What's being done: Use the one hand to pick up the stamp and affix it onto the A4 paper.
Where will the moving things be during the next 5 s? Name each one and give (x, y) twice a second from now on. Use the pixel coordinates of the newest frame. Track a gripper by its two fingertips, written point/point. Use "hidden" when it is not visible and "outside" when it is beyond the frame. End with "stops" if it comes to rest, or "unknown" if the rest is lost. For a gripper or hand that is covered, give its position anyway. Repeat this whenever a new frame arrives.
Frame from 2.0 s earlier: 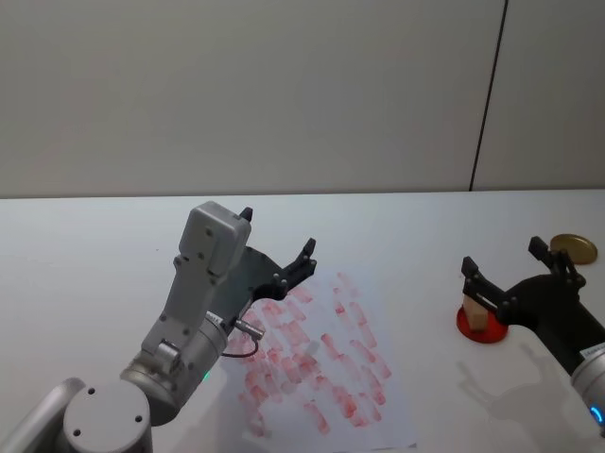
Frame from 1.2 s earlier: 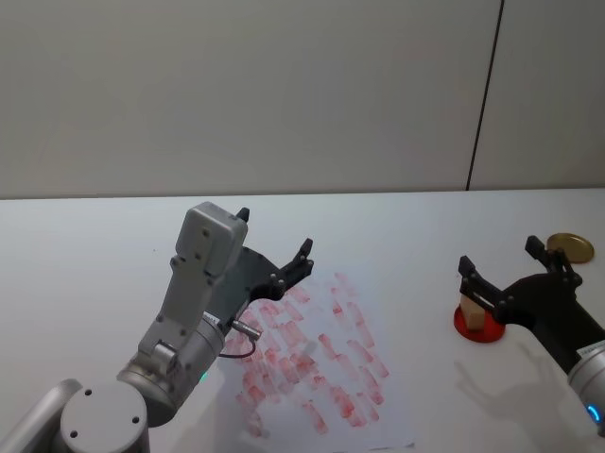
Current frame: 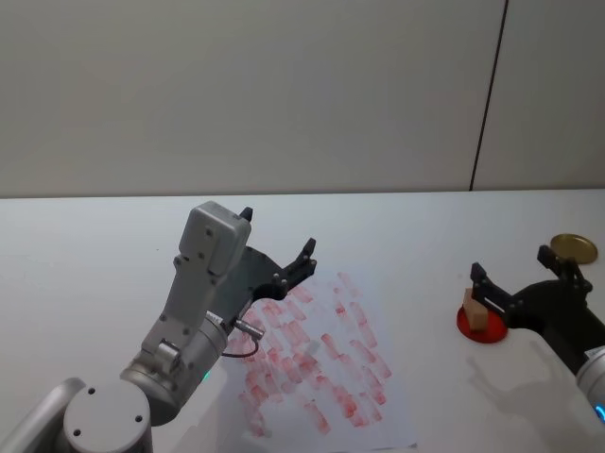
wooden stamp: (475, 310) (475, 310) (475, 310) (475, 310) (475, 309) (473, 309) (476, 300) (492, 303) (489, 309) (481, 315) (473, 311)
round red ink pad: (482, 323) (482, 323) (482, 323) (482, 323) (482, 323) (482, 323) (482, 323) (482, 323) (479, 323) (474, 324) (466, 320)
robot's right gripper: (473, 272)/(536, 255) (481, 281)/(542, 270) (469, 288)/(529, 281) (458, 298)/(517, 293) (451, 303)/(500, 299) (460, 308)/(483, 305) (468, 300)/(481, 298) (484, 301)/(498, 299) (476, 316)/(489, 314) (467, 323)/(480, 321) (463, 318)/(476, 316)

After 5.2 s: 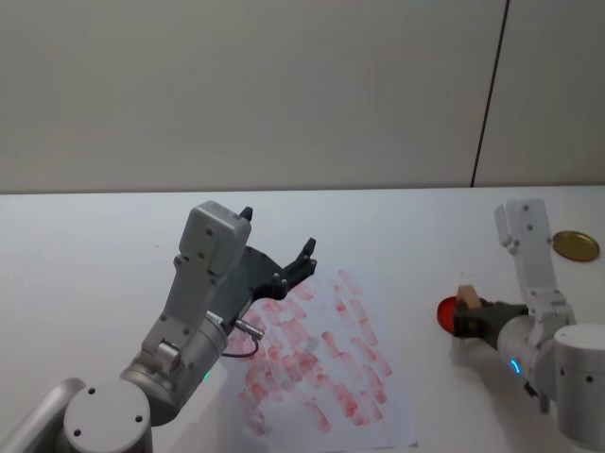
wooden stamp: (469, 306) (430, 267) (384, 285) (345, 304) (338, 321) (340, 327) (340, 326) (339, 323) (365, 286) (403, 251) (451, 263)
robot's right gripper: (457, 306)/(471, 305) (418, 267)/(431, 264) (362, 281)/(375, 276) (335, 310)/(346, 304) (330, 331)/(341, 325) (331, 334)/(343, 328) (332, 335)/(343, 329) (332, 333)/(343, 327) (341, 294)/(352, 289) (400, 246)/(413, 242) (446, 268)/(460, 265)

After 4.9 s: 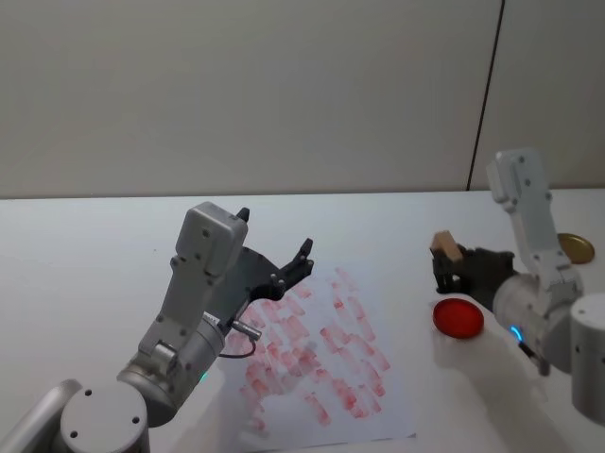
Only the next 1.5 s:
wooden stamp: (447, 255) (460, 286) (463, 296) (465, 304)
robot's right gripper: (438, 256)/(451, 253) (453, 290)/(466, 287) (459, 302)/(472, 299) (442, 308)/(466, 303)

